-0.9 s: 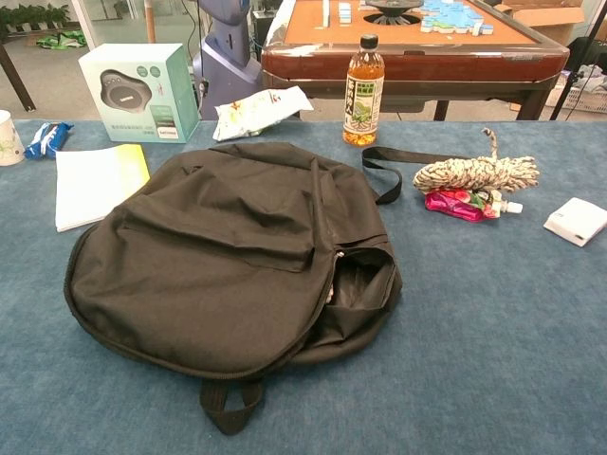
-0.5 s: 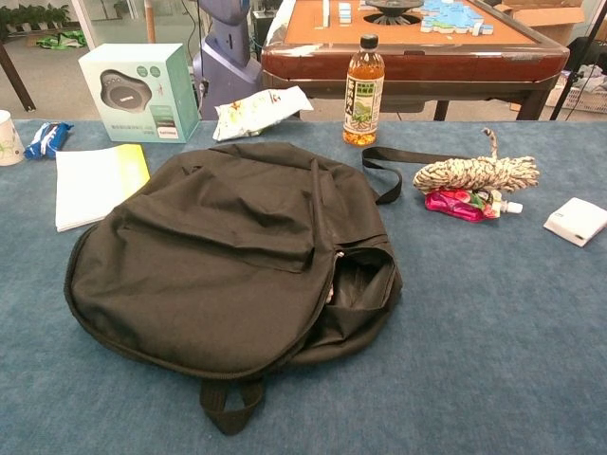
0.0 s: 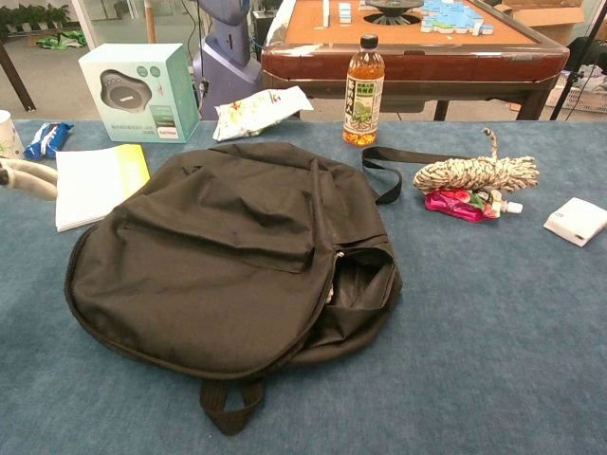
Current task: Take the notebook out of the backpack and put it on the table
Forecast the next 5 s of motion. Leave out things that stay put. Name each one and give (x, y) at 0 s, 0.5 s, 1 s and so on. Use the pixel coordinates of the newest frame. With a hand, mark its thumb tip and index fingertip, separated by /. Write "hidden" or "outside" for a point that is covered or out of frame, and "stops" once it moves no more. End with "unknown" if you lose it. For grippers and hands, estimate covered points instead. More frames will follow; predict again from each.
black backpack: (235, 261) (235, 261) (243, 260) (247, 259) (247, 256) (248, 240) (249, 229) (245, 221) (248, 226) (252, 224) (251, 218)
left robot hand: (0, 275)/(57, 194) (89, 310)/(163, 227) (139, 313)/(208, 245) (178, 267)/(206, 241) (211, 218)/(230, 185) (222, 150)/(241, 116) (216, 121)/(229, 87) (199, 110)/(210, 77) (208, 123)/(217, 95) (212, 121)/(219, 96) (205, 113)/(212, 89)
right robot hand: outside outside outside outside outside (594, 233)/(550, 222) (416, 271)/(386, 263) (346, 287)/(326, 271) (364, 299)/(344, 278) (357, 302)/(328, 254) (324, 315)/(293, 254)

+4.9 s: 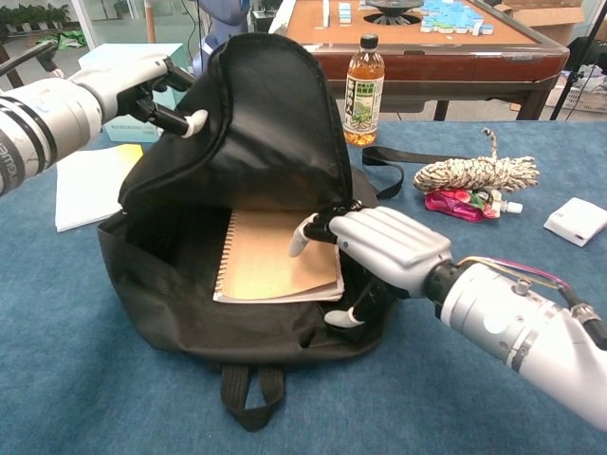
black backpack: (251, 219) (248, 214) (244, 210) (243, 208) (239, 202) (237, 203) (242, 236) (243, 259) stops
brown spiral notebook: (282, 245) (280, 242) (279, 239) (278, 230) (278, 205) (294, 145) (382, 76) (431, 66) (399, 122) (388, 157) (400, 179)
left robot hand: (207, 114)/(213, 89) (200, 111)/(206, 87) (194, 109)/(199, 85) (188, 106)/(193, 81) (176, 103)/(181, 80) (171, 114)/(176, 91) (181, 134)/(193, 92) (177, 140)/(190, 82) (154, 132)/(162, 73) (138, 132)/(144, 74) (112, 125)/(119, 65)
right robot hand: (325, 318)/(293, 255) (320, 305)/(291, 250) (315, 289)/(291, 248) (309, 255)/(299, 248) (311, 210)/(301, 194) (347, 103)/(334, 73) outside outside (450, 56)/(445, 25) (420, 69)/(424, 36) (432, 41)/(448, 2)

